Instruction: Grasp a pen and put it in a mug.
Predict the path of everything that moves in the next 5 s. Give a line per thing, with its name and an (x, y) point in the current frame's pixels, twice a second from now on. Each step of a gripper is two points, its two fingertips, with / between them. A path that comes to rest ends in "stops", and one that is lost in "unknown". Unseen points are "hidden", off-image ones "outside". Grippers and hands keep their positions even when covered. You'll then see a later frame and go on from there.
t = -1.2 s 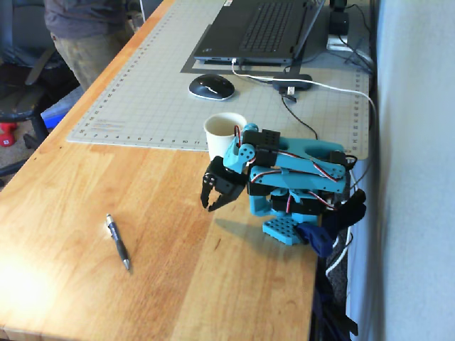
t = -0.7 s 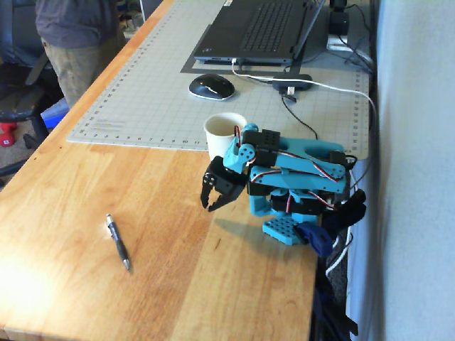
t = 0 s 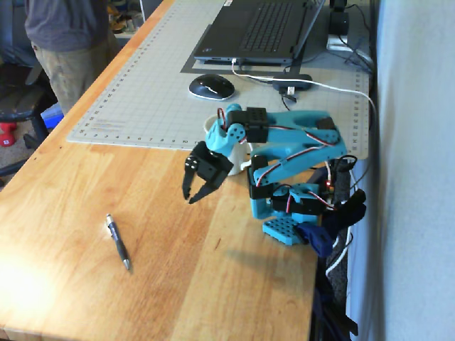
blue and silver pen: (119, 242) (119, 242) (119, 242) (119, 242) (119, 242) (119, 242) (122, 241) (121, 225) (110, 189) (126, 151) (159, 113)
gripper: (189, 204)/(189, 203) (154, 208)/(153, 208) (112, 205)/(112, 205) (105, 220)/(99, 221) (117, 227)/(95, 234) (126, 231)/(104, 239) (129, 235)/(122, 238) (126, 232)/(123, 233) (111, 197)/(108, 197) (108, 138)/(106, 138) (145, 68)/(142, 71)

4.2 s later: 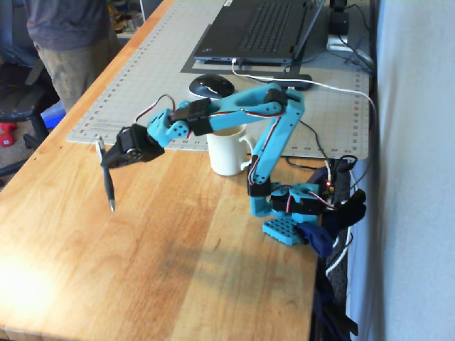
blue and silver pen: (106, 174) (139, 136) (172, 98) (200, 69) (208, 79) (216, 95) (219, 124) (225, 130) stops
gripper: (104, 170)/(101, 169) (116, 110)/(114, 112) (166, 46)/(163, 49) (200, 64)/(197, 66) (210, 67)/(206, 69) (214, 84)/(211, 86) (217, 118)/(214, 120) (203, 102)/(183, 112) (181, 120)/(164, 113) (152, 162)/(140, 148) (173, 192)/(172, 192)

